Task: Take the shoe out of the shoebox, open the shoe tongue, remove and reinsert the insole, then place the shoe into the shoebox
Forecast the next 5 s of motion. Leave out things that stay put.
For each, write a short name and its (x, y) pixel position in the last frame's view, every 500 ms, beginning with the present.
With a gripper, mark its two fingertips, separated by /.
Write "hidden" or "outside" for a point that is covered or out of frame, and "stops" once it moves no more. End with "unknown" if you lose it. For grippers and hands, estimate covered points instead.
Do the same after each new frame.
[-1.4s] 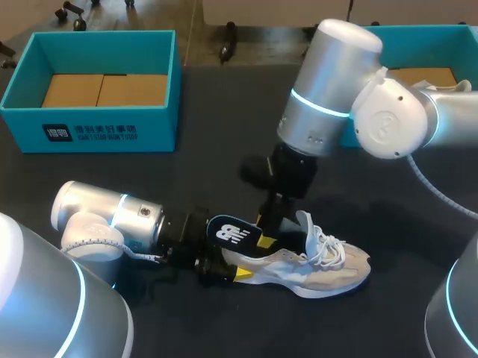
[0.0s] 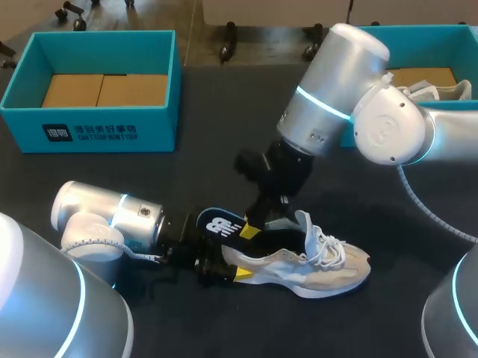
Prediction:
black and blue insole: (267, 242) (268, 226) (268, 210) (269, 201) (288, 151) (309, 149) (316, 146) (323, 142) (335, 126) (338, 131) (338, 142)
robot's right gripper: (244, 238)/(244, 237) (248, 237)/(248, 236) (242, 196)/(242, 195) (260, 187)/(259, 187) (281, 144)/(281, 143) (300, 138)/(300, 137) (317, 118)/(316, 117) (321, 129)/(321, 129) (334, 110)/(333, 110) (340, 114)/(339, 114) (341, 125)/(341, 125)

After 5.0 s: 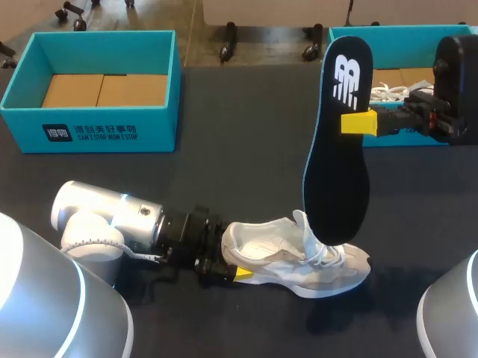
white and beige sneaker: (295, 258) (291, 257) (286, 256) (279, 256) stops
robot's left gripper: (257, 242)/(253, 272) (257, 242)/(253, 272) (251, 246)/(245, 279) (234, 243)/(232, 278) (226, 243)/(223, 277) (214, 241)/(210, 275) (213, 239)/(209, 273) (212, 239)/(209, 275) (209, 237)/(211, 274) (214, 238)/(217, 276) (224, 215)/(227, 255)

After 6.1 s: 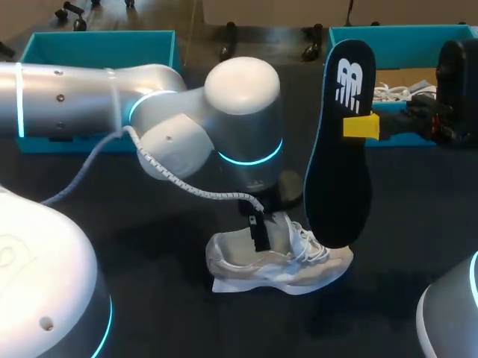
white and beige sneaker: (279, 256) (281, 256) (280, 257) (270, 257) (259, 258) (243, 258) (228, 257) (226, 256) (226, 261) (231, 264) (234, 264)
robot's left gripper: (256, 216)/(263, 248) (259, 232)/(261, 241) (265, 234)/(265, 236) (260, 228)/(259, 230) (252, 231)/(250, 233) (247, 227)/(244, 228) (241, 227)/(238, 227) (238, 232)/(236, 232) (239, 238)/(236, 238) (244, 241)/(242, 241) (253, 244)/(251, 243)

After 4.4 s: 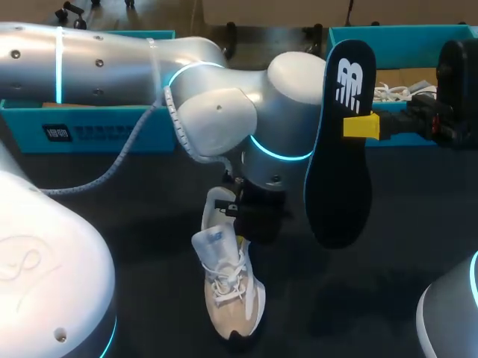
black and blue insole: (340, 145) (340, 145) (340, 145) (340, 145) (340, 145) (340, 145) (340, 145) (340, 146) (340, 147) (322, 120) (316, 104)
robot's left gripper: (242, 241)/(240, 240) (252, 243)/(250, 243) (266, 242)/(247, 240) (280, 207)/(239, 216) (275, 167)/(234, 184) (259, 148)/(223, 174) (246, 134)/(222, 158) (226, 103)/(225, 134) (233, 89)/(230, 122) stops
robot's right gripper: (343, 128)/(343, 128) (343, 128)/(343, 128) (343, 128)/(343, 128) (343, 128)/(343, 128) (343, 129)/(343, 128) (343, 129)/(343, 128) (343, 128)/(343, 128) (344, 128)/(343, 128) (341, 128)/(341, 128) (319, 95)/(319, 95) (313, 78)/(313, 78)

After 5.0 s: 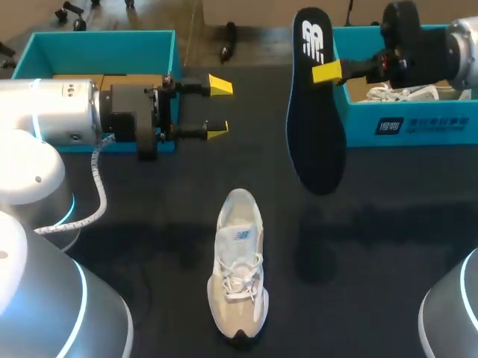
black and blue insole: (316, 103) (294, 92) (287, 93) (282, 95) (276, 98) (270, 100) (269, 100) (269, 97) (261, 97) (247, 98) (233, 100)
robot's left gripper: (231, 90)/(227, 125) (231, 90)/(227, 125) (233, 84)/(230, 118) (245, 76)/(242, 111) (257, 76)/(254, 112) (267, 76)/(263, 107) (271, 82)/(269, 96) (272, 85)/(272, 90) (273, 88)/(273, 90) (257, 83)/(257, 86) (233, 91)/(233, 94)
robot's right gripper: (312, 76)/(312, 76) (285, 64)/(285, 64) (280, 63)/(280, 63) (277, 66)/(277, 66) (267, 69)/(268, 70) (266, 69)/(266, 70) (266, 69)/(266, 70) (266, 69)/(266, 70) (266, 69)/(266, 70) (281, 60)/(280, 90) (292, 58)/(291, 97)

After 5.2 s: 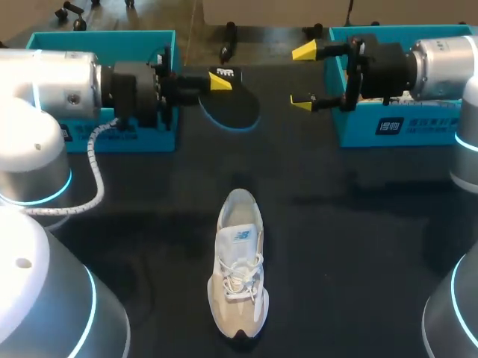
black and blue insole: (229, 100) (223, 85) (222, 80) (221, 75) (223, 76) (226, 91) (229, 105) (231, 115) (232, 119) (234, 122) (234, 122)
robot's left gripper: (230, 88)/(230, 91) (226, 81)/(226, 85) (226, 77)/(226, 80) (228, 80)/(227, 82) (228, 79)/(228, 80) (232, 93)/(231, 93) (231, 96)/(231, 95) (233, 104)/(233, 102) (234, 106)/(234, 104) stops
robot's right gripper: (292, 58)/(291, 97) (292, 58)/(291, 97) (292, 58)/(291, 97) (292, 58)/(291, 97) (292, 58)/(291, 97) (292, 58)/(291, 97) (292, 58)/(291, 97) (292, 58)/(291, 97) (292, 59)/(291, 97) (286, 41)/(300, 78) (264, 24)/(296, 54)

